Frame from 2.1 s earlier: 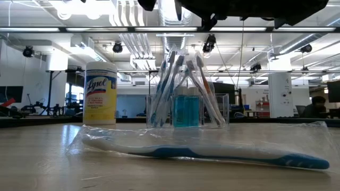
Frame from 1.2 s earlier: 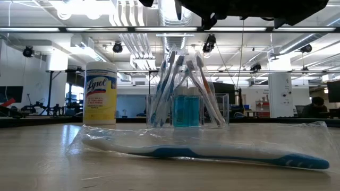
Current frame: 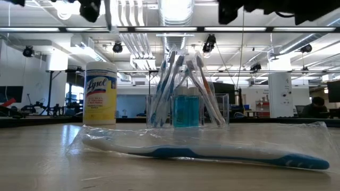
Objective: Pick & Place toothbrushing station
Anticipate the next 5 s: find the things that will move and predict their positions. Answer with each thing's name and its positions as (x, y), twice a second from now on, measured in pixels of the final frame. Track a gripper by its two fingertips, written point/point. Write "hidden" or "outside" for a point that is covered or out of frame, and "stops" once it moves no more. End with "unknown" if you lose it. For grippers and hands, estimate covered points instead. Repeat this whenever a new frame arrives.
wrapped grey and white toothbrush: (107, 6) (81, 19) (74, 21) (69, 30) (71, 30) (82, 10) (126, 20) (149, 40) (159, 65) (159, 86) (159, 89)
robot's left gripper: outside (89, 14)/(89, 12) (82, 20)/(82, 19) (74, 27)/(73, 26) (76, 34)/(75, 33) (85, 0)/outside (134, 5)/(134, 4) (158, 42)/(159, 41) (165, 62)/(166, 61) (167, 85)/(168, 85) (167, 91)/(168, 91)
robot's right gripper: outside outside (258, 3)/(258, 3) (259, 6)/(259, 6) (257, 7)/(257, 7) stops

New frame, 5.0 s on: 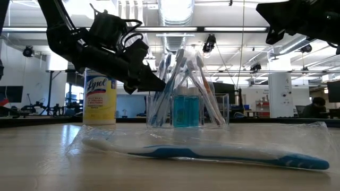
wrapped blue and white toothbrush: (204, 152) (204, 152) (204, 152) (204, 152) (204, 152) (204, 152) (204, 152) (204, 152) (204, 152) (200, 151) (192, 149)
robot's left gripper: (167, 91)/(168, 91) (166, 85)/(169, 82) (151, 52)/(151, 46) (102, 13)/(99, 9) (78, 12)/(78, 12) (74, 27)/(74, 26) (75, 32)/(74, 31) (74, 43)/(73, 42) (73, 44)/(73, 43) (74, 46)/(73, 46) (74, 48)/(74, 48)
robot's right gripper: (256, 7)/(256, 7) (256, 7)/(256, 7) (256, 8)/(256, 8) (256, 8)/(256, 8) (255, 9)/(255, 9) (246, 25)/(246, 25) (220, 31)/(220, 31) (184, 34)/(184, 34) (203, 95)/(203, 102) (205, 139)/(206, 136) (223, 165)/(219, 157)

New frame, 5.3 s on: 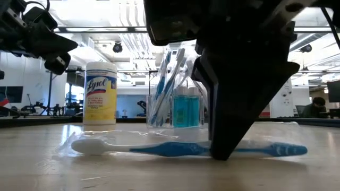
wrapped blue and white toothbrush: (188, 147) hidden hidden (271, 6) (277, 6) (281, 7) (268, 6) (240, 3) (207, 3) (191, 4) (187, 4)
robot's left gripper: (74, 48)/(73, 47) (74, 46)/(74, 45) (78, 27)/(78, 27) (82, 32)/(82, 31) (83, 34)/(82, 33) (83, 36)/(82, 35) (86, 35)/(86, 34) (103, 15)/(102, 11) outside outside outside
robot's right gripper: (218, 154)/(218, 153) outside outside outside outside (280, 0)/(279, 1) (268, 3)/(267, 4) outside outside outside outside

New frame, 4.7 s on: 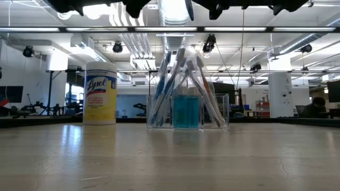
wrapped blue and white toothbrush: (189, 4) (186, 4) (185, 5) (183, 4) (146, 5) (97, 6) (85, 17) (86, 32) (92, 35) (124, 40) (146, 50)
robot's left gripper: outside outside outside outside outside outside (94, 17)/(93, 16) (92, 33)/(91, 33) (93, 33)/(92, 32) (124, 31)/(124, 30) (158, 40)/(158, 39)
robot's right gripper: outside outside outside outside outside outside (269, 10)/(269, 10) (269, 13)/(269, 13) (269, 14)/(269, 14) (268, 15)/(267, 15) (266, 18)/(266, 18)

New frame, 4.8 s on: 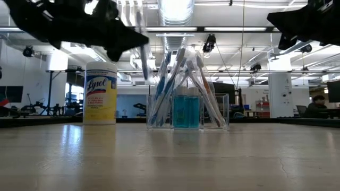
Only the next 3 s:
wrapped blue and white toothbrush: (143, 44) (150, 60) (158, 77) (158, 83) (158, 88) stops
robot's left gripper: (148, 38)/(148, 37) (163, 56)/(163, 55) (164, 73)/(165, 73) (165, 86)/(165, 85) (164, 88)/(165, 88) (164, 89)/(166, 89) (162, 75)/(165, 72)

